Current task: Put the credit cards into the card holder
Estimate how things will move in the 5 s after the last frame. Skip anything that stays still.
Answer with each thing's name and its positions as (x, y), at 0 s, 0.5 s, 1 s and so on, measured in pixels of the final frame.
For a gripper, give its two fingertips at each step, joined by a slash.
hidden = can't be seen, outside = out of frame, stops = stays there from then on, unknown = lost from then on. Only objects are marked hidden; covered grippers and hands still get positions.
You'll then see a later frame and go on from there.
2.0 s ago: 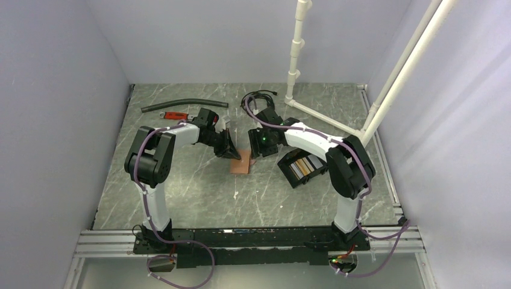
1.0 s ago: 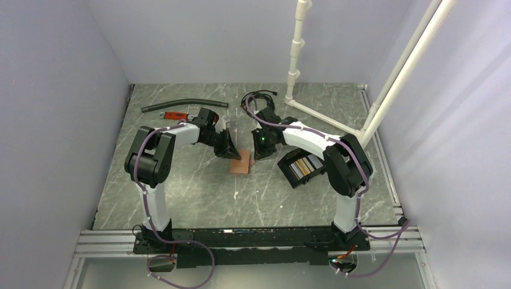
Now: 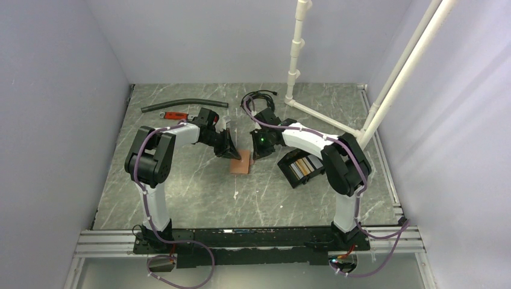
robot's right gripper: (254, 158)/(254, 158) (251, 158)/(251, 158) (248, 158)/(248, 158) (245, 161)/(245, 161) (243, 161)/(243, 161) (243, 161)/(243, 161) (242, 162)/(242, 162) (242, 163)/(242, 163) (241, 168)/(241, 168) (237, 166)/(244, 165) (244, 157)/(254, 156)

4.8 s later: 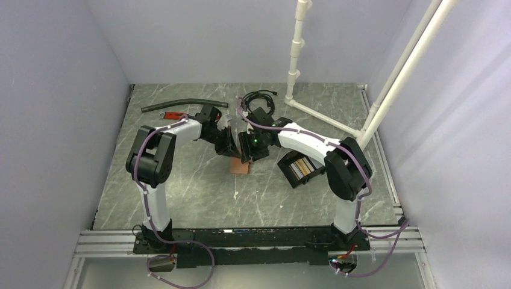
robot's right gripper: (242, 162)/(252, 160) (247, 155)/(253, 155) (247, 156)/(251, 156) (248, 157)/(251, 156) (249, 157)/(251, 157) (249, 157)/(251, 157) (249, 158)/(251, 157) (252, 160)/(254, 159) (258, 161)/(258, 161) (256, 156)/(256, 156) (253, 157)/(256, 157)

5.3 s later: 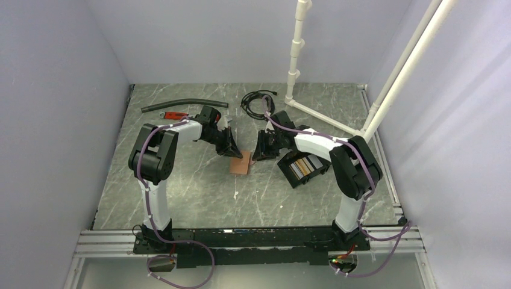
robot's left gripper: (242, 157)/(242, 157) (242, 157)/(242, 157) (242, 157)/(242, 157) (243, 157)/(243, 157) (243, 157)/(243, 157) (243, 157)/(243, 157) (243, 157)/(243, 157) (243, 157)/(243, 157) (243, 157)/(243, 157) (239, 158)/(239, 158) (232, 160)/(232, 160)
robot's right gripper: (253, 158)/(257, 159) (254, 159)/(256, 159) (255, 160)/(255, 160) (249, 160)/(249, 160) (245, 160)/(245, 160) (244, 161)/(244, 161) (244, 162)/(244, 162) stops

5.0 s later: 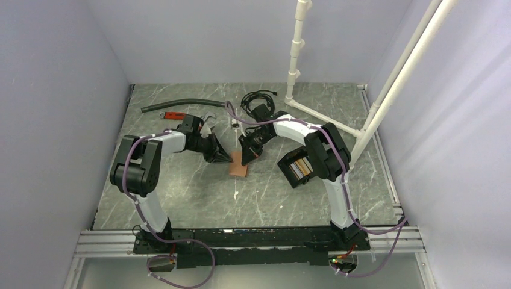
robot's right gripper: (242, 165)/(242, 165) (243, 165)/(243, 165) (242, 166)/(242, 166) (243, 168)/(243, 168) (242, 169)/(243, 168) (237, 165)/(242, 163) (240, 152)/(247, 151) (245, 160)/(250, 159) (248, 157)/(251, 156) stops

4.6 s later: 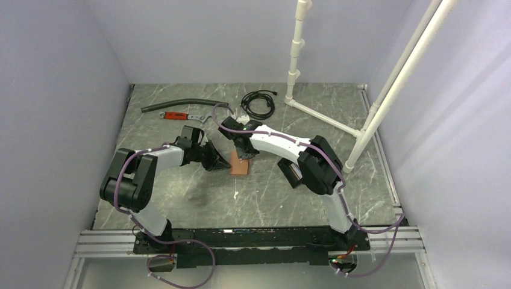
robot's right gripper: (250, 157)/(250, 157) (249, 154)/(249, 154) (243, 156)/(243, 156) (238, 159)/(239, 159) (239, 160)/(239, 160) (239, 160)/(239, 160) (237, 160)/(237, 160) (236, 160)/(236, 160) (235, 160)/(235, 160) (230, 163)/(230, 163) (224, 156)/(227, 155)

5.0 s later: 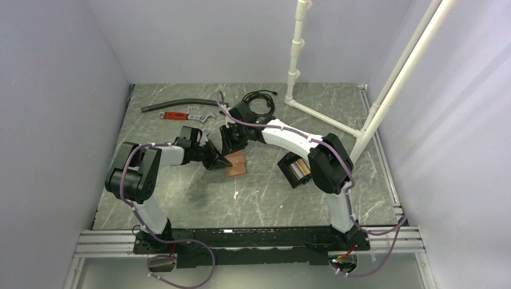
robot's right gripper: (223, 155)/(227, 154) (234, 159)/(242, 155) (240, 160)/(242, 159) (242, 160)/(244, 159) stops

